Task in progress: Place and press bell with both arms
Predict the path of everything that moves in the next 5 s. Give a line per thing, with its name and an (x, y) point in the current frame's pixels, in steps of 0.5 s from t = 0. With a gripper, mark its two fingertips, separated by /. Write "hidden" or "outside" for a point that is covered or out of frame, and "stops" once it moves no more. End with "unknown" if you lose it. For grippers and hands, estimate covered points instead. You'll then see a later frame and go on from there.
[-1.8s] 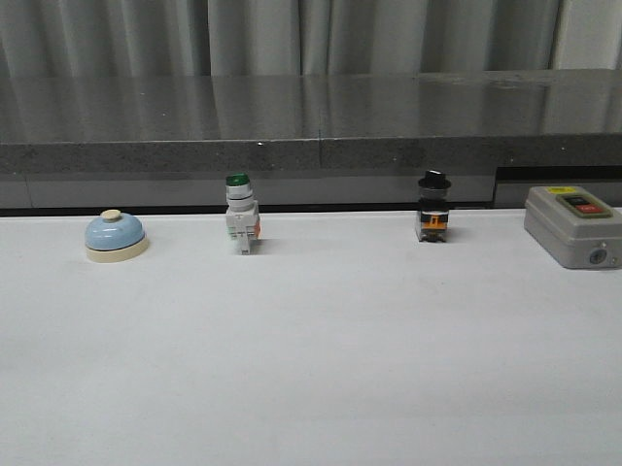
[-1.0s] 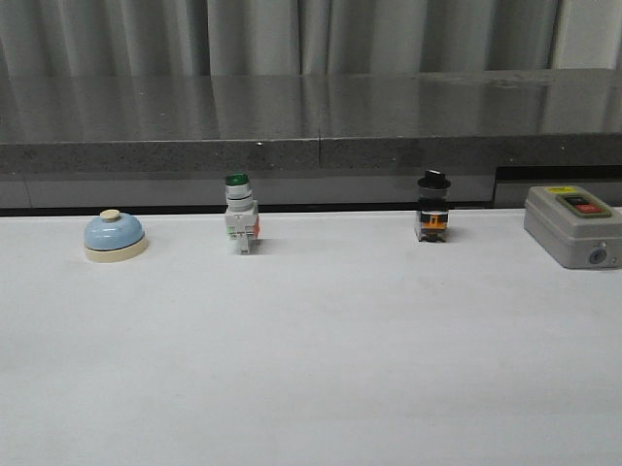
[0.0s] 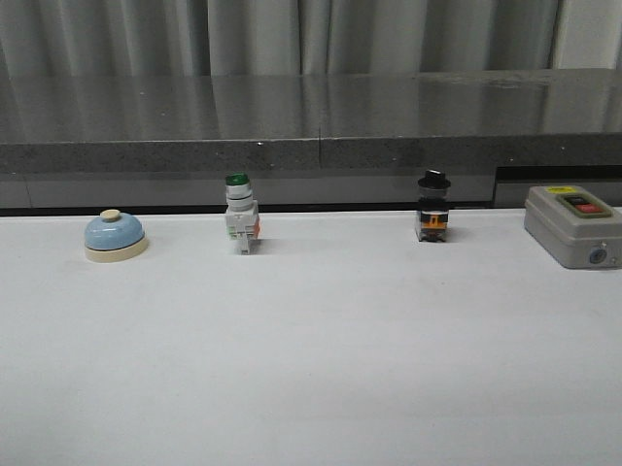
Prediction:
blue bell with cream base: (116, 237) (116, 237) (116, 237) (116, 237) (116, 237) (116, 237) (116, 237) (116, 237) (115, 236) (102, 164) (153, 86)
robot's left gripper: outside outside outside (7, 107)/(77, 97) (75, 147)/(134, 146) (88, 192)/(145, 192) (96, 212)/(151, 212) (98, 241)/(153, 243) (106, 241)/(145, 242) (93, 187)/(132, 187) (134, 89)/(177, 87)

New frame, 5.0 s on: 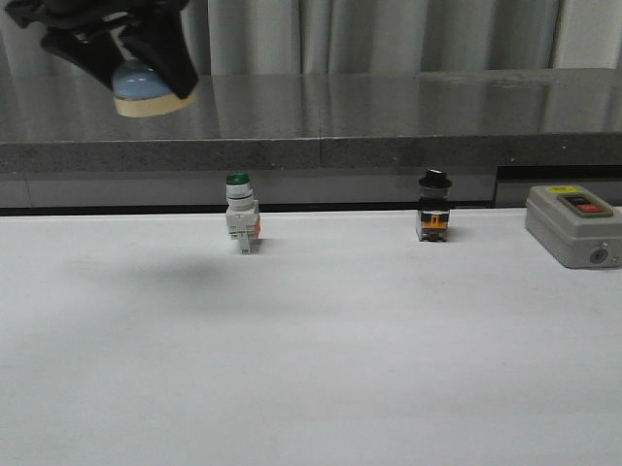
blue bell with cream base: (153, 86) (323, 172) (326, 246) (329, 306) (333, 310) stops
robot's left gripper: (134, 89)/(177, 87) (305, 162)/(352, 168) (318, 294)/(362, 310) (317, 307)/(367, 327) (320, 306)/(376, 327) (317, 175)/(377, 184) (142, 13)/(200, 2) outside outside outside outside

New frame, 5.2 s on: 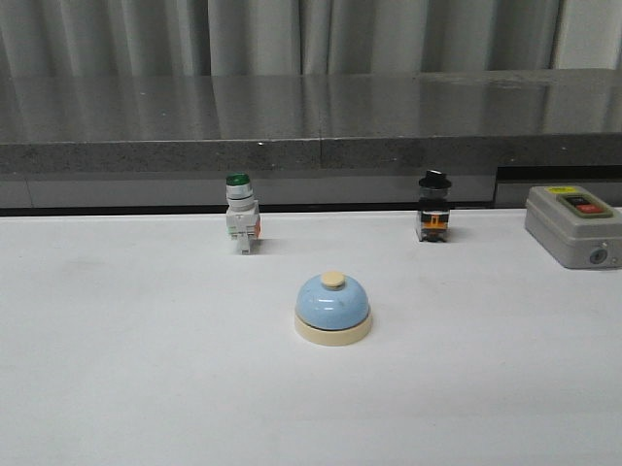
robot's right gripper: outside outside outside outside outside outside outside outside outside outside (408, 178)/(408, 178)

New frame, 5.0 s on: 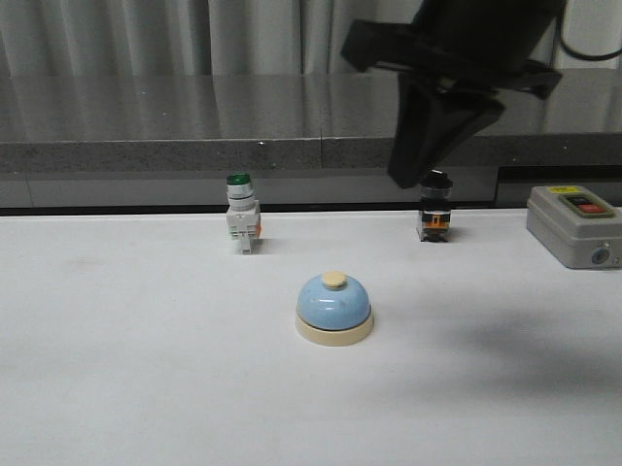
robot's right gripper: (408, 178)/(408, 178) (339, 244)/(339, 244) (338, 277)/(338, 277) (338, 286)/(338, 286) (351, 162)/(351, 162) (526, 45)/(526, 45) outside outside outside outside outside

